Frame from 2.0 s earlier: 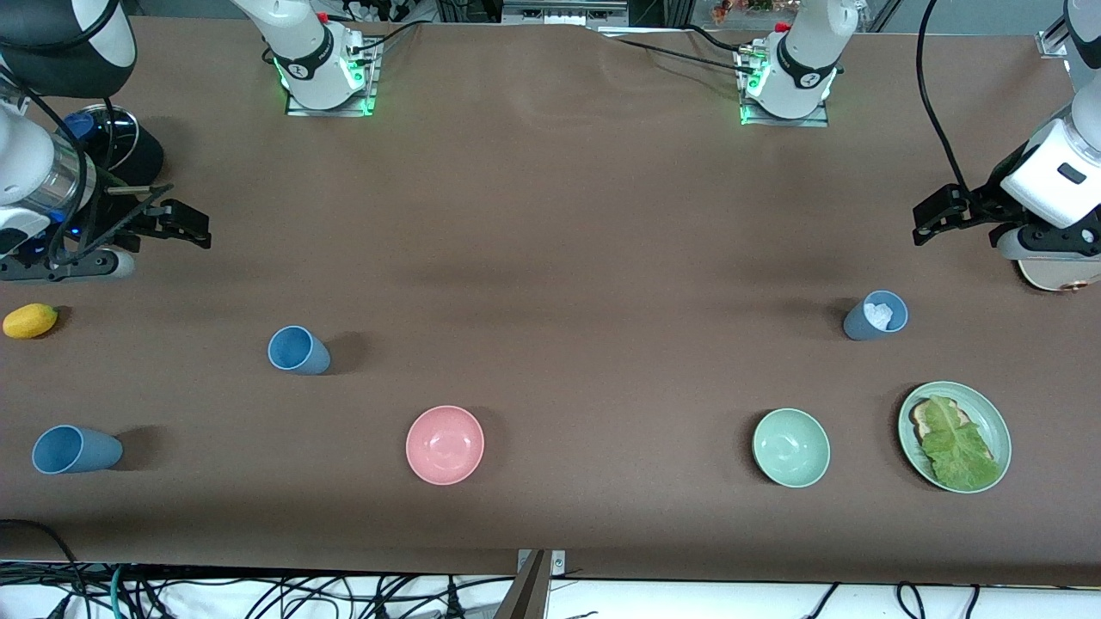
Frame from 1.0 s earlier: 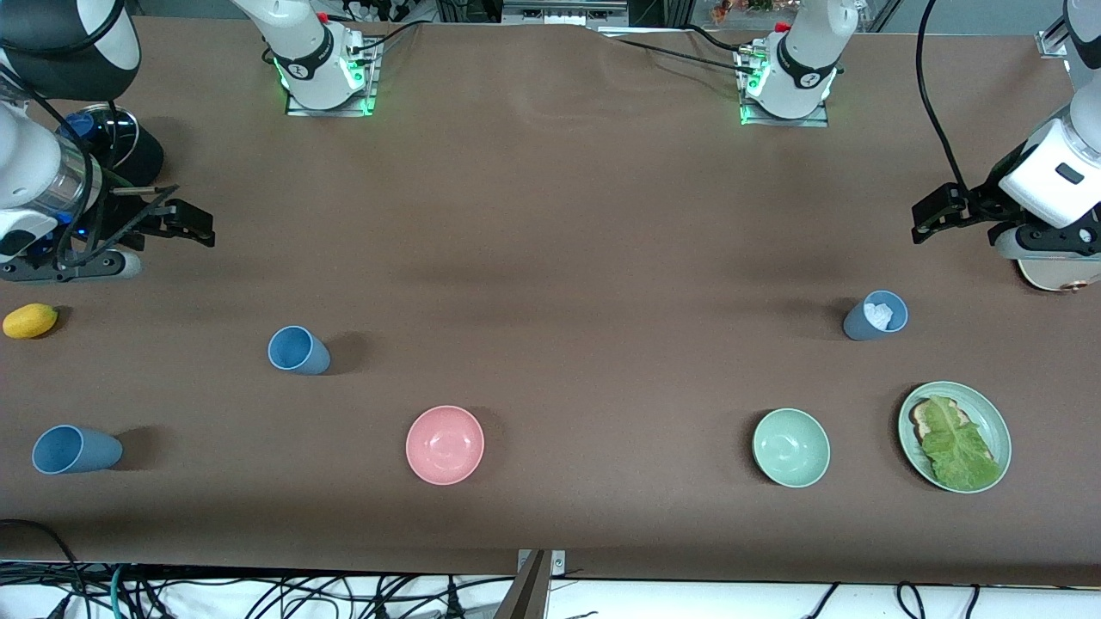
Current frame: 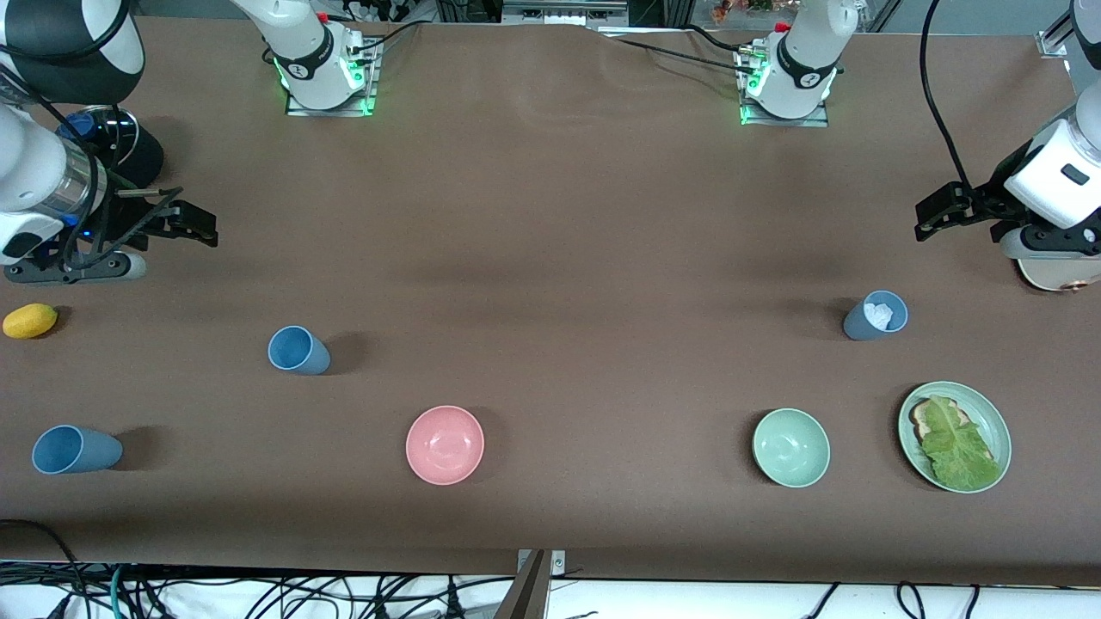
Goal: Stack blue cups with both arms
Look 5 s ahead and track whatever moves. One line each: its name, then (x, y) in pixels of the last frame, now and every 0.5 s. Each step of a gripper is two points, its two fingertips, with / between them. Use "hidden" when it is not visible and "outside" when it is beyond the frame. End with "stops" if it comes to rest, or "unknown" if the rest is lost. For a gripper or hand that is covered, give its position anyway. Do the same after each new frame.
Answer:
empty blue cup: (299, 351) (299, 351) (299, 351) (299, 351) (299, 351) (299, 351) (299, 351) (296, 355) (293, 357) (306, 354) (330, 348)
blue cup with white contents: (876, 315) (876, 315) (876, 315) (876, 315) (876, 315) (876, 315) (871, 313) (766, 294) (677, 281) (646, 278) (636, 277)
robot's left gripper: (921, 233)/(990, 235) (917, 226)/(985, 228) (917, 242)/(980, 242) (904, 286)/(959, 289) (885, 310)/(934, 317) (885, 315)/(908, 319) (891, 318)/(891, 318) (786, 295)/(786, 295) (684, 278)/(684, 278) (654, 284)/(654, 284) (649, 279)/(677, 280)
robot's right gripper: (148, 245)/(212, 241) (149, 245)/(213, 241) (167, 256)/(228, 253) (214, 300)/(267, 297) (229, 336)/(278, 333) (229, 350)/(278, 347) (248, 358)/(284, 356) (273, 359)/(276, 359) (268, 360)/(271, 360) (275, 360)/(278, 359) (300, 354)/(303, 354)

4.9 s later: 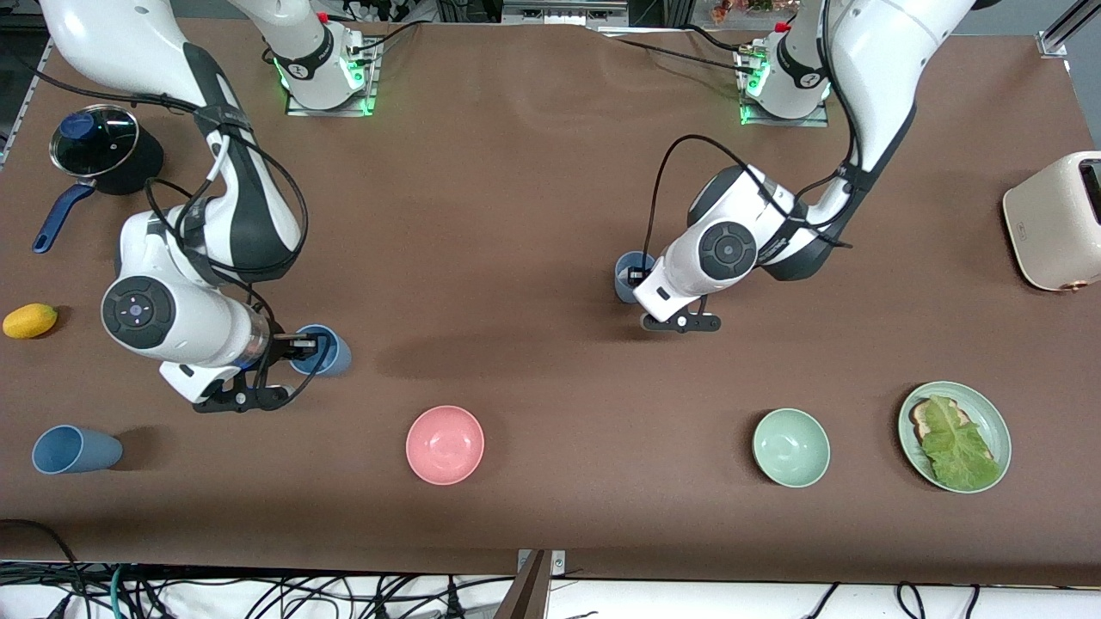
empty blue cup: (320, 351) (379, 334) (520, 280) (616, 235) (644, 228) (643, 248) (645, 259) (638, 268) stops
robot's left gripper: (645, 281)/(667, 282) (729, 262)/(789, 258) (907, 260)/(972, 267) (911, 245)/(980, 252) (915, 229)/(986, 235) stops
robot's right gripper: (296, 355)/(299, 355) (357, 338)/(361, 338) (490, 281)/(494, 282) (606, 217)/(609, 218) (617, 225)/(620, 226) (625, 239)/(628, 240) (621, 249)/(624, 250) (613, 251)/(617, 253) (592, 250)/(625, 263) (451, 285)/(508, 294) (295, 276)/(359, 276)

